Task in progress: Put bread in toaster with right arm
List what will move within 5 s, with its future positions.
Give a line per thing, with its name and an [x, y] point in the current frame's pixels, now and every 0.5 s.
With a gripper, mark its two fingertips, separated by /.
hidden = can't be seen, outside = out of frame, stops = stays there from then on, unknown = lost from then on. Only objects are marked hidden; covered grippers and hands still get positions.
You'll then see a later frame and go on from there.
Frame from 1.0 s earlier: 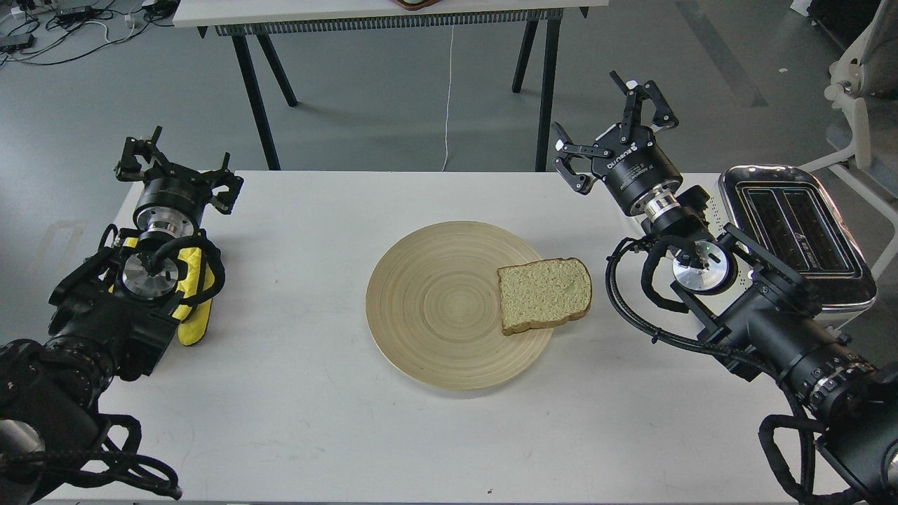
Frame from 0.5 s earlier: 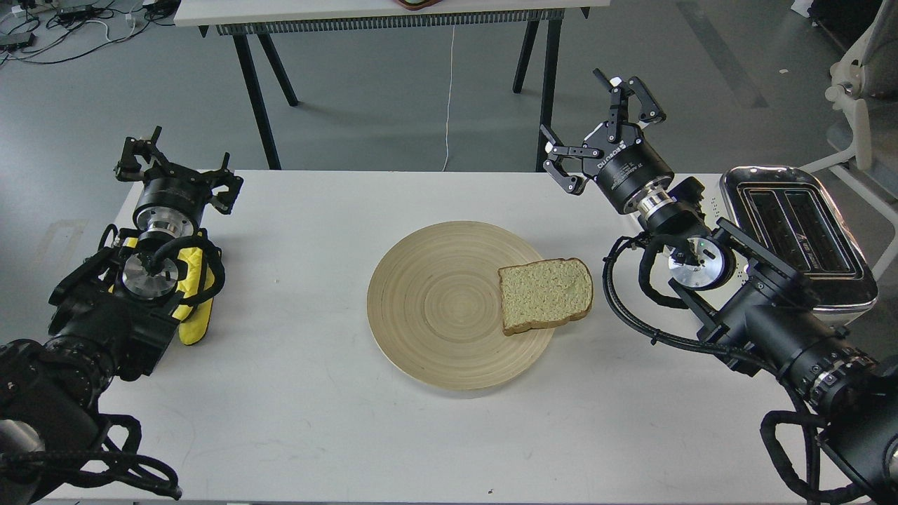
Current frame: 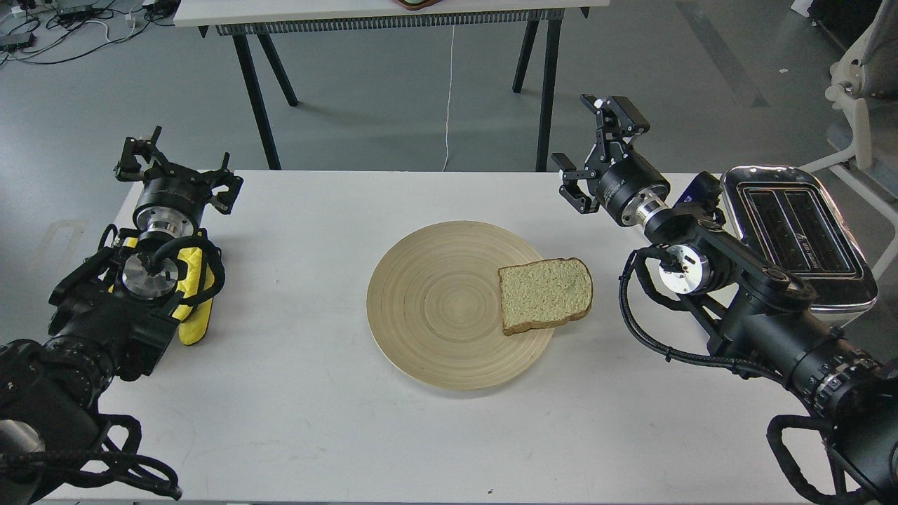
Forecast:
slice of bread: [544, 295] [544, 295] [544, 295] [544, 295] [544, 295] [544, 295] [540, 295] [537, 282] [554, 219] [762, 94] [853, 164]
robot's right gripper: [585, 102]/[557, 154] [585, 132]/[574, 183] [602, 157]/[597, 207] [600, 200]/[603, 247] [616, 228]/[623, 272] [589, 260]/[599, 299] [583, 275]/[588, 292] [576, 283]/[576, 283] [600, 200]/[600, 200] [857, 70]/[857, 70] outside

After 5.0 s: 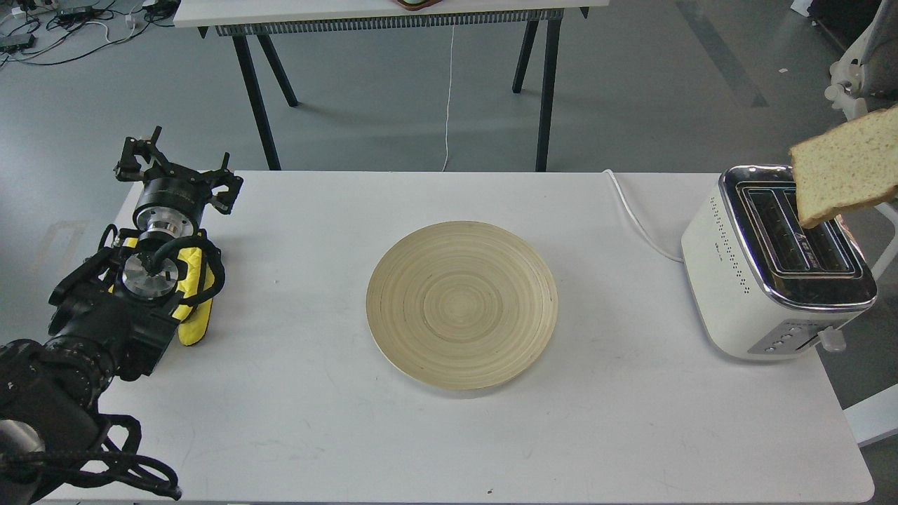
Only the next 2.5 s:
slice of bread: [853, 164] [849, 194] [818, 212] [794, 227] [773, 227] [773, 227]
robot's right gripper: outside outside [871, 185]/[871, 185] [833, 167]/[873, 202] [773, 101]/[787, 150] [584, 109]/[574, 165]

